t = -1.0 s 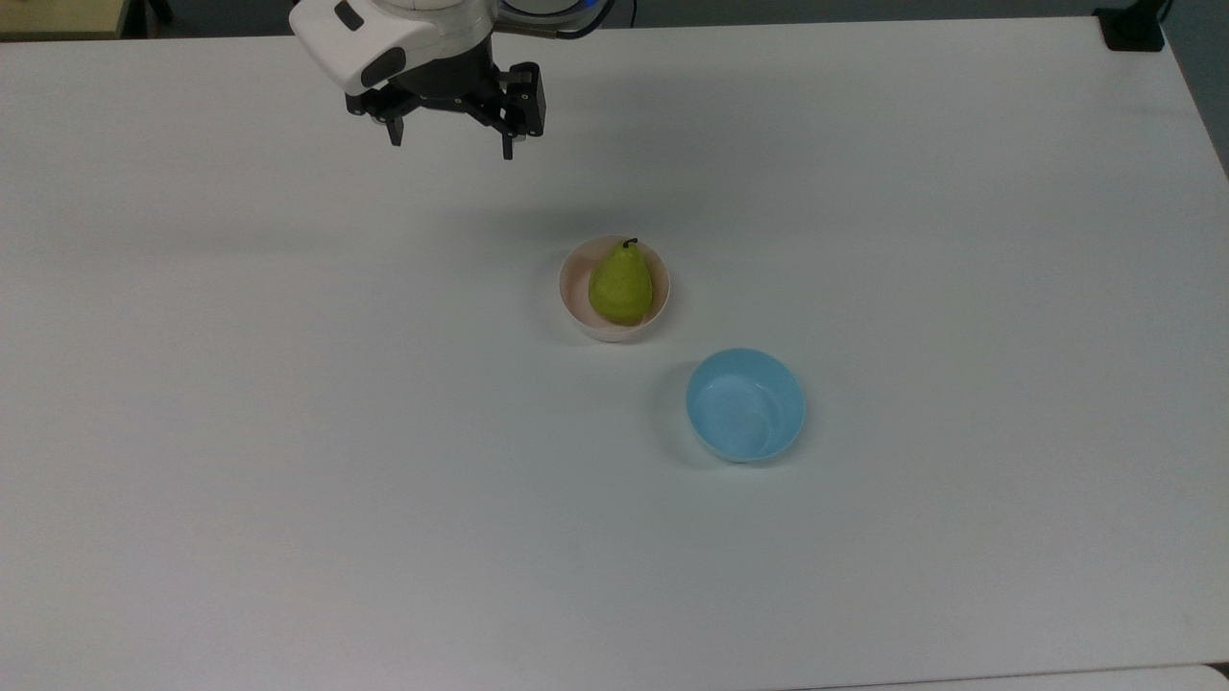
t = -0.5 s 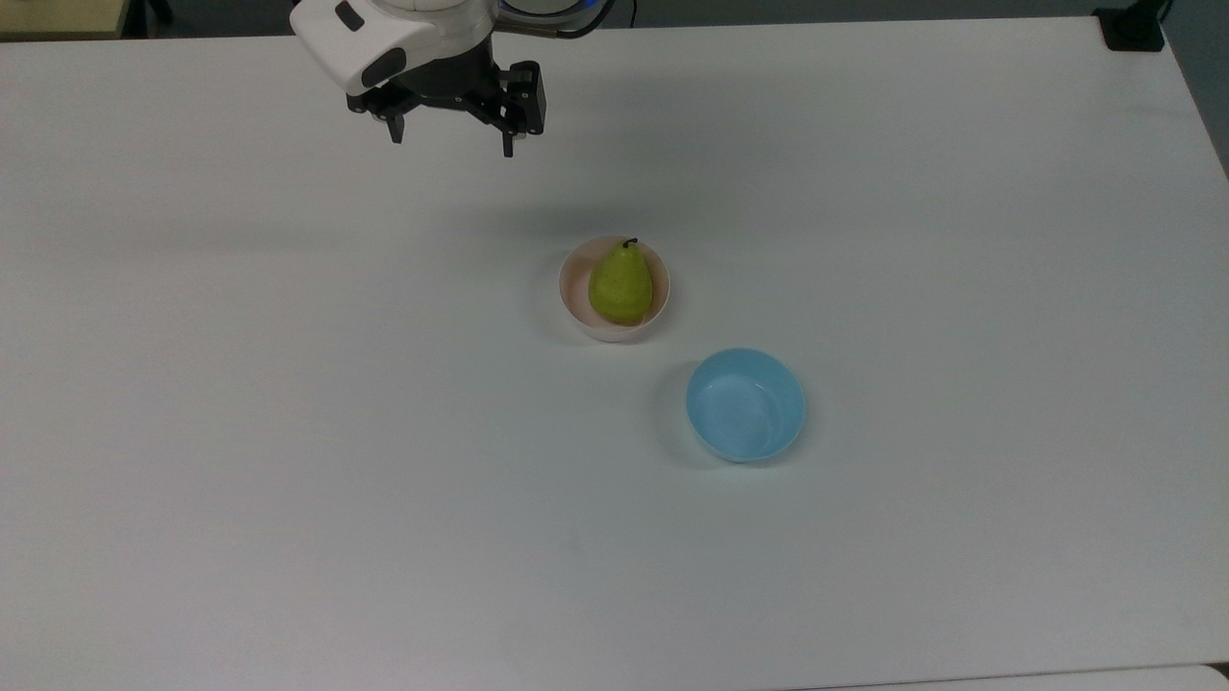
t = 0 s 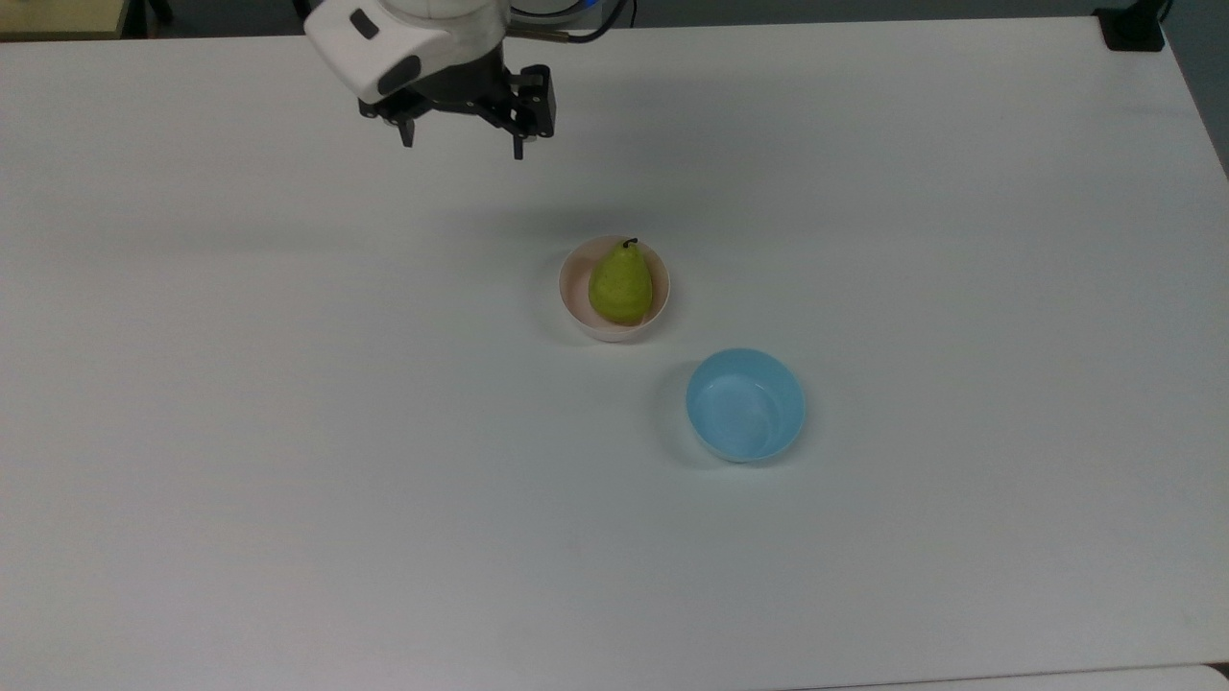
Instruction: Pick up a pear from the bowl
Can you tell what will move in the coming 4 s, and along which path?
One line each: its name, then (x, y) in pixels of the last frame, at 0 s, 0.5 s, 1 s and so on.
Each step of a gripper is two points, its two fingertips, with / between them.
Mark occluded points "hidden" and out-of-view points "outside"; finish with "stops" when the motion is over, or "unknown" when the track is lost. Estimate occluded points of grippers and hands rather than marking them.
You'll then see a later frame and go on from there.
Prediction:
green pear: (622, 286) (622, 286) (622, 286) (622, 285) (619, 265) (582, 240) (451, 244) (445, 281) (455, 309)
gripper: (416, 139)/(514, 151) (518, 185)/(610, 186) (570, 263)/(652, 259) (582, 293)/(652, 288) (589, 288)/(651, 284) (551, 245)/(619, 244) (418, 244)/(487, 248) (414, 284)/(479, 287) (407, 291)/(490, 296)

